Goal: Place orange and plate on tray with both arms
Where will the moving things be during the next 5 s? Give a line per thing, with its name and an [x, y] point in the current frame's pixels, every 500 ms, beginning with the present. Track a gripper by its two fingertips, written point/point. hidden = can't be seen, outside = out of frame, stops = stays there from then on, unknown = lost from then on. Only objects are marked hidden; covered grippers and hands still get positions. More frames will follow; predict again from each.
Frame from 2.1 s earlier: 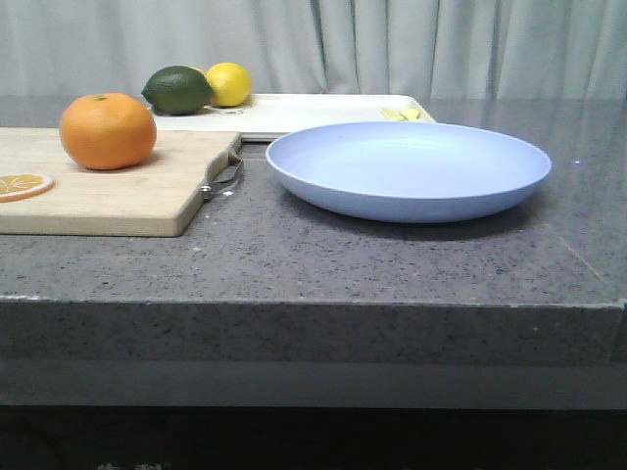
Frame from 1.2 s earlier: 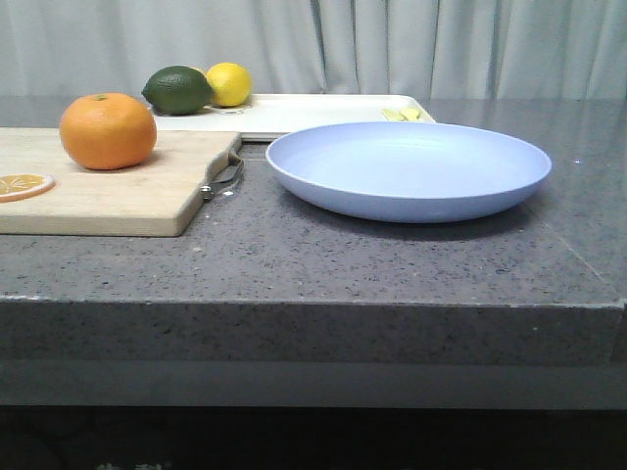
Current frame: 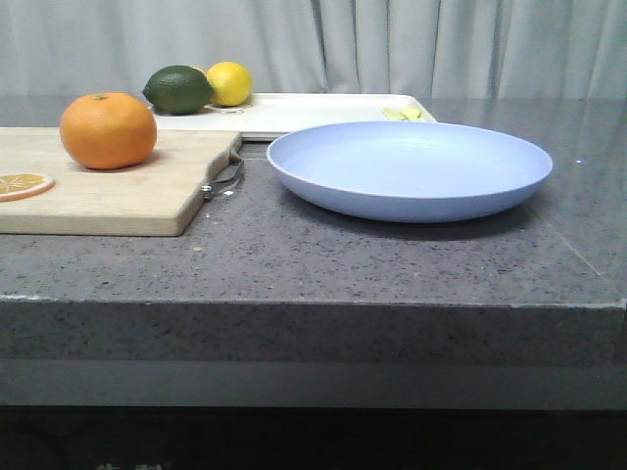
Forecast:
orange: [108, 131] [108, 131] [108, 131] [108, 131] [108, 131] [113, 122] [184, 63] [348, 93] [388, 141] stops
robot's left gripper: outside outside outside [22, 124]/[101, 116] [148, 175]/[214, 176] [154, 232]/[214, 235] [222, 155]/[275, 153] [434, 212]/[498, 219] [432, 205]/[515, 214] [470, 121]/[482, 121] [431, 118]/[431, 118]

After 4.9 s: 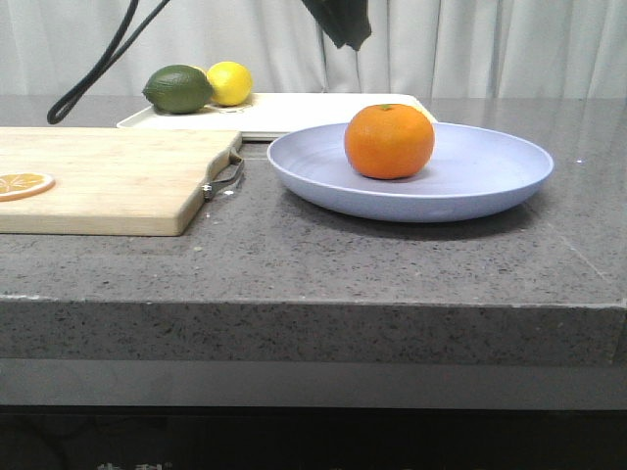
orange: [389, 141] [389, 141] [389, 141] [389, 141] [389, 141] [388, 140] [361, 120] [290, 59] [277, 79] [276, 85] [272, 93]
light blue plate: [409, 170] [409, 170] [409, 170] [409, 170] [409, 170] [409, 170] [386, 145] [319, 75] [298, 95] [297, 99] [294, 106]
robot's left gripper: [432, 121]/[433, 121] [232, 61]/[232, 61] outside outside stops
robot's right gripper: outside outside outside [606, 11]/outside [501, 109]/[575, 118] [514, 155]/[535, 159] [494, 122]/[500, 124] [414, 54]/[418, 56] [381, 92]/[384, 95] [373, 84]/[386, 93] [412, 47]/[435, 55]

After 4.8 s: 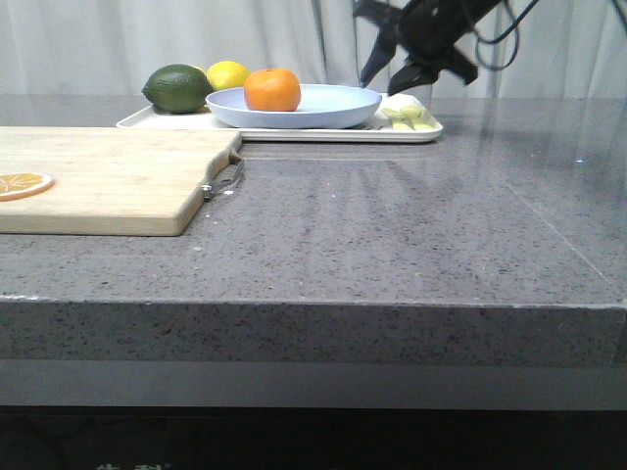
robot's right gripper: [366, 76]/[388, 89] outside outside stops

